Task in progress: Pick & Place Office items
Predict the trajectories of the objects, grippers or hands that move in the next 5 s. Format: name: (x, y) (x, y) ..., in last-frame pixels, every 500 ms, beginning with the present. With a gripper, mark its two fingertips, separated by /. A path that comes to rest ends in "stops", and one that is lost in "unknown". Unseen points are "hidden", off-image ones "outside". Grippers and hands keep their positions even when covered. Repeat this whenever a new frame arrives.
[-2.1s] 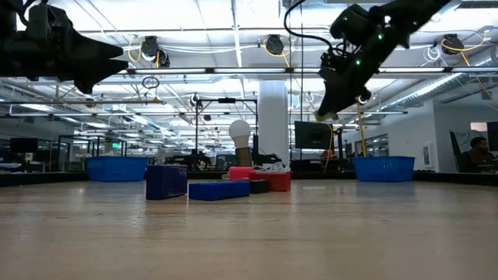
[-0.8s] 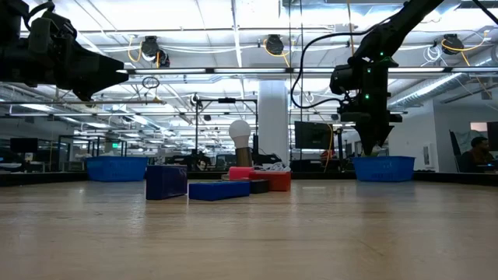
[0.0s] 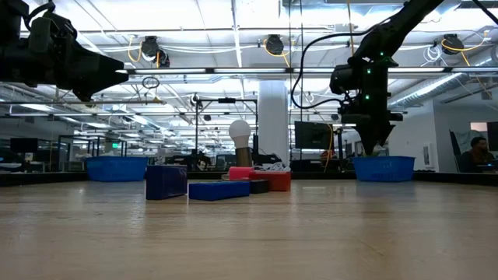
large red power adapter: (270, 181) (270, 181) (270, 181) (270, 181) (270, 181) (270, 181) (270, 181) (269, 172) (269, 126) (295, 96) (311, 103)
robot's right gripper: (371, 153)/(378, 151) (365, 152)/(375, 151) (324, 140)/(333, 140) (266, 108)/(269, 115) (260, 120)/(264, 124) (264, 164)/(269, 162) (270, 178)/(276, 175) (274, 182)/(279, 179) (267, 118)/(273, 124) (297, 98)/(306, 104) (305, 97)/(318, 101)

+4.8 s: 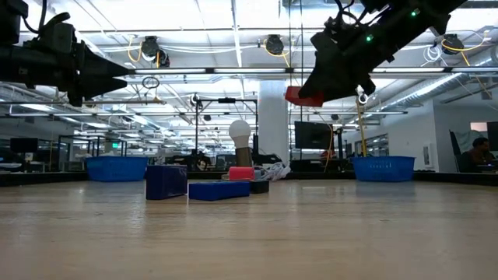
large red power adapter: (304, 96) (322, 114) (299, 112) (276, 110) (265, 112) (312, 142) (370, 134) (366, 72) (370, 10) (374, 15) (349, 59)
robot's right gripper: (302, 96)/(314, 101) (317, 112)/(331, 115) (301, 105)/(313, 113) (277, 103)/(281, 118) (269, 100)/(264, 124) (316, 134)/(314, 144) (384, 144)/(376, 145) (386, 142)/(376, 148) (385, 23)/(365, 37) (393, 10)/(369, 25) (332, 64)/(331, 72)

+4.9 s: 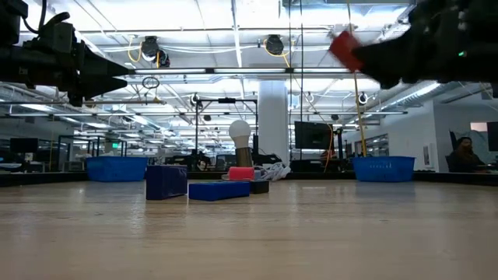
large red power adapter: (347, 51) (357, 90) (367, 128) (374, 149) (377, 157) hidden hidden hidden hidden hidden hidden
robot's right gripper: (350, 51)/(344, 61) (326, 101)/(335, 102) (358, 134)/(371, 133) (373, 156)/(387, 155) (373, 156)/(388, 155) (374, 157)/(391, 157) (368, 155)/(388, 156) (329, 126)/(341, 138) (307, 91)/(307, 107) (322, 71)/(314, 94) (329, 43)/(315, 71)

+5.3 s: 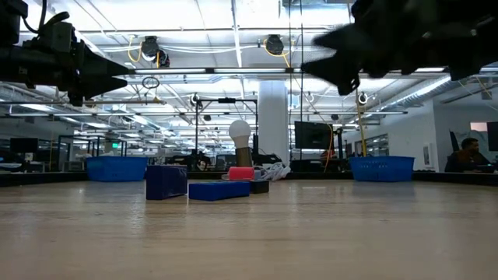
robot's right gripper: (311, 44)/(299, 68) (252, 145)/(259, 147) (245, 175)/(252, 174) (243, 181)/(250, 179) (242, 179)/(249, 178) stops

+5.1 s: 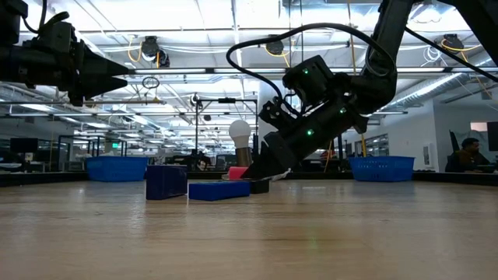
small pink wall charger: (241, 176) (241, 176) (241, 176) (241, 176) (241, 176) (241, 176) (241, 176) (241, 176) (241, 176) (241, 171) (242, 163)
robot's right gripper: (243, 176)/(248, 176) (243, 176)/(248, 176) (243, 176)/(248, 176) (243, 176)/(248, 176) (243, 176)/(248, 176) (243, 176)/(248, 176) (243, 177)/(248, 176) (243, 177)/(248, 176) (243, 177)/(248, 176) (243, 177)/(248, 176) (243, 161)/(248, 162)

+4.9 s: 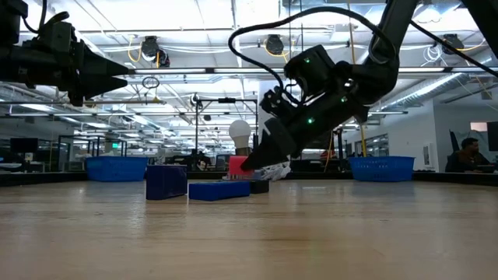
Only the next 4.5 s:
small pink wall charger: (241, 166) (251, 141) (266, 98) (284, 61) (309, 33) (333, 6) (321, 57) (345, 121) (278, 61) (314, 109)
robot's right gripper: (243, 164)/(248, 165) (252, 147)/(257, 149) (268, 93)/(271, 99) (279, 60)/(282, 70) (291, 31)/(286, 46) outside (315, 38)/(307, 55) (350, 117)/(349, 124) (279, 63)/(283, 67) (313, 108)/(321, 108)

